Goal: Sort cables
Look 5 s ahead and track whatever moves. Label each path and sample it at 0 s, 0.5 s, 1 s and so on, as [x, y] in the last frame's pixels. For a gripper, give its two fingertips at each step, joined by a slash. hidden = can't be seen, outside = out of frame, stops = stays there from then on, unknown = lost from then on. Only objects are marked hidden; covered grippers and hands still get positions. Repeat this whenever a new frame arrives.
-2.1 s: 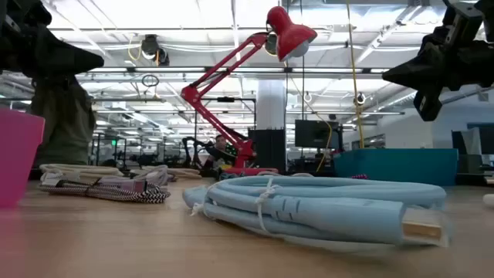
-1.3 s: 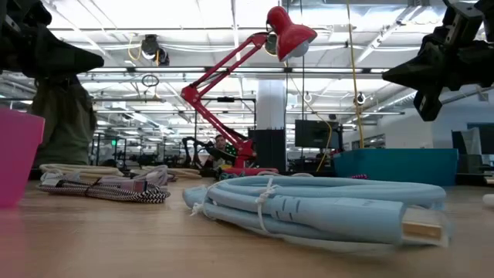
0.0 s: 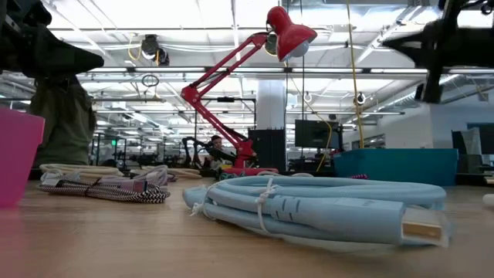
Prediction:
robot's left gripper: [105, 61]/[104, 59] [105, 61]/[104, 59] [103, 78]/[104, 78] [108, 72]/[109, 73] [88, 29]/[88, 26] [87, 20]/[86, 17] outside [144, 1]/outside [186, 29]/[187, 27] [118, 113]/[120, 113] [162, 138]/[164, 137]
robot's right gripper: [382, 41]/[382, 41] outside outside outside [391, 3]/[391, 3] outside outside outside outside outside outside

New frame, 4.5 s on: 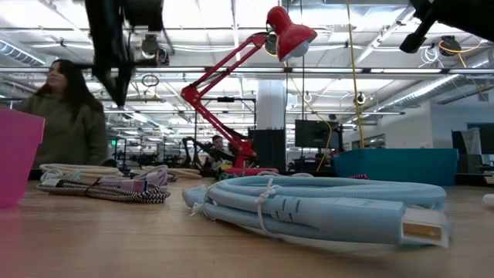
robot's left gripper: [118, 113]/[120, 113] [162, 138]/[164, 137] [151, 138]/[153, 137] [144, 140]/[146, 139] [155, 137]/[156, 137] [154, 144]/[153, 144] [192, 132]/[192, 132] [152, 154]/[151, 155] [163, 151]/[161, 155] [150, 165]/[149, 168] [165, 165]/[164, 169]

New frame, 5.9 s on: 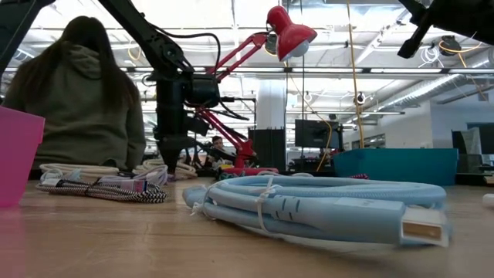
pinkish beige coiled cable: [164, 170] [157, 158] [164, 121] [245, 32] [303, 45] [341, 49] [356, 50] [360, 55] [364, 68] [378, 92] [395, 117]
robot's left gripper: [169, 175]/[169, 175] [171, 155]/[171, 155] [177, 97]/[177, 97] outside [301, 14]/[301, 14] [343, 3]/[343, 3] [356, 1]/[356, 1] outside outside outside outside
robot's right gripper: outside outside outside outside/[368, 13] outside/[360, 21] outside/[354, 27] [361, 4]/[351, 31] [357, 17]/[356, 19] [345, 47]/[345, 47] [392, 74]/[393, 74] [381, 129]/[381, 129]

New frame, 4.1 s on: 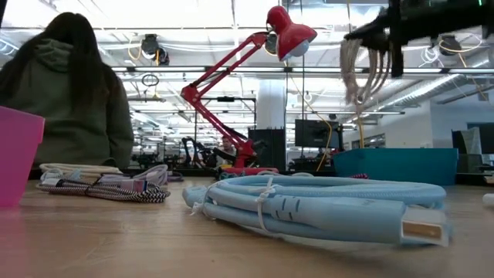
pinkish beige coiled cable: [365, 71] [382, 97] [394, 116] [391, 117] [392, 127] hidden hidden hidden hidden hidden hidden
robot's left gripper: outside outside outside outside outside outside [197, 10]/[200, 8] [146, 31]/[148, 27] [138, 116]/[142, 114] [129, 152]/[132, 152] [116, 169]/[117, 171]
robot's right gripper: [345, 39]/[345, 40] [389, 89]/[389, 89] [376, 128]/[377, 128] [368, 128]/[368, 128] [378, 144]/[381, 142] [367, 134]/[373, 133] outside/[327, 13] outside outside stops

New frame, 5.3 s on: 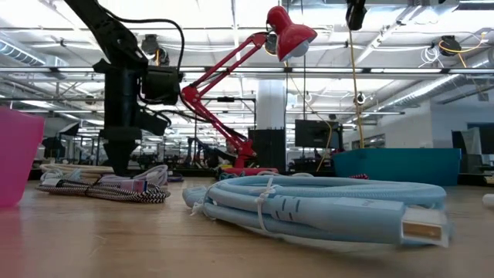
dark purple coiled cable: [148, 177] [139, 163] [69, 83] hidden hidden hidden hidden hidden hidden hidden hidden
robot's left gripper: [120, 180]/[122, 182] [115, 162]/[116, 162] [9, 83]/[9, 82] outside outside outside [85, 101]/[89, 99] [111, 142]/[111, 142] [94, 153]/[94, 153] [87, 155]/[87, 155] [97, 158]/[106, 156]

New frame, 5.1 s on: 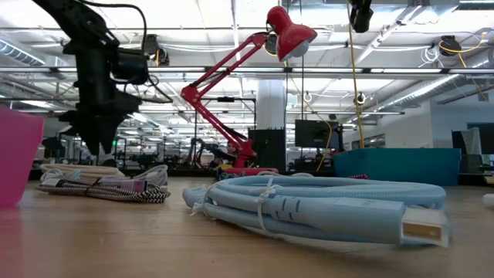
cream coiled cable: [82, 171] [82, 171] [79, 165] [100, 134] [163, 85] [225, 35] [231, 20] [237, 15] [252, 16] [282, 13] [369, 59]
robot's left gripper: [98, 155]/[110, 153] [90, 167]/[104, 170] [93, 182]/[96, 183] [99, 130]/[101, 129] [178, 21]/[179, 17] outside [240, 14]/[242, 10] outside outside outside outside
robot's right gripper: outside outside outside outside outside outside outside outside outside outside [352, 30]/[353, 33]

